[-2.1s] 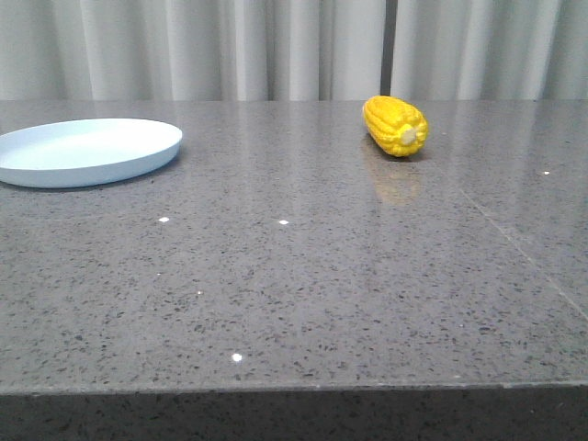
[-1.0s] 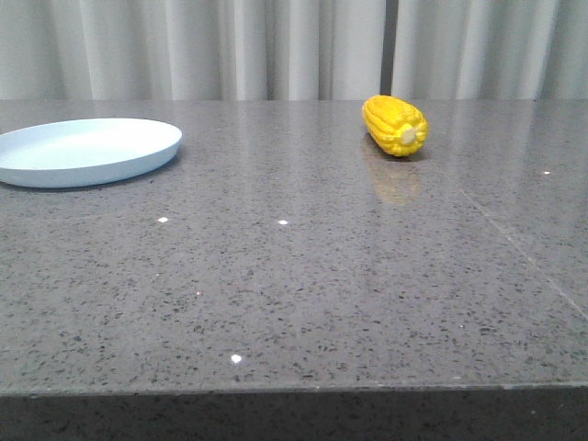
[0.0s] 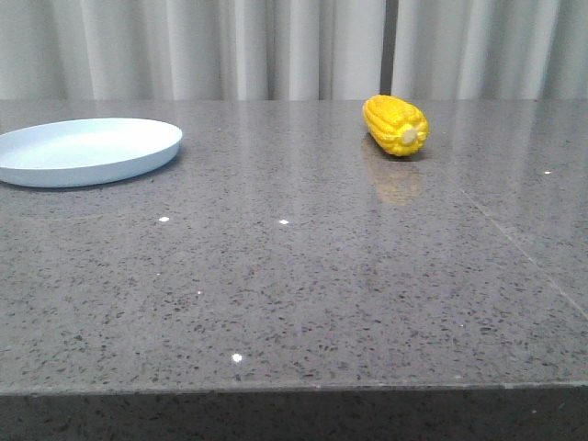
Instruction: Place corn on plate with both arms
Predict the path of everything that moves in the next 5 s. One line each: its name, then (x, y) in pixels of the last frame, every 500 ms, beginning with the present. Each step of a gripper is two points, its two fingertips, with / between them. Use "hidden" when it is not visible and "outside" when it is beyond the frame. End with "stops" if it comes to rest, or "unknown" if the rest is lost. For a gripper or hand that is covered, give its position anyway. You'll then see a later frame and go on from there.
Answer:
light blue plate: (84, 152) (84, 152) (84, 152) (84, 152) (89, 154) (189, 91) (258, 103) (276, 143) (274, 166) (275, 171) (276, 172)
robot's left gripper: outside outside outside outside/(6, 130) outside (95, 37)/(96, 37) (195, 50)/(196, 49) (197, 111)/(198, 111) (177, 119)/(202, 115) outside outside

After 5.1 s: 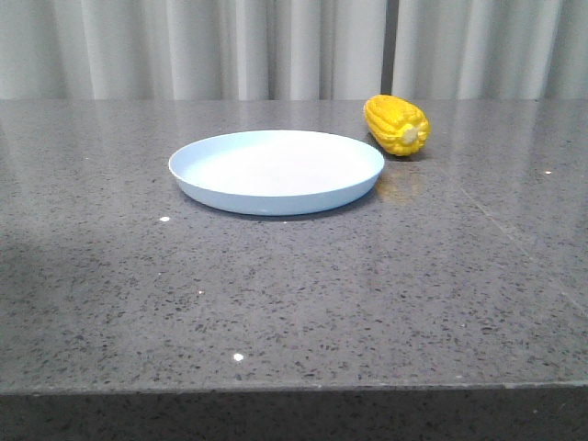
yellow corn cob: (395, 125) (395, 125) (388, 109) (369, 68) (351, 26) (318, 26) (271, 95) (285, 133) (288, 147) stops
robot's right gripper: outside (473, 34)/(547, 34) (388, 83)/(446, 81) (382, 117)/(416, 116) (373, 57)/(409, 59) outside (241, 81)/(287, 87) (261, 123)/(306, 127) (257, 76)/(314, 83) outside outside

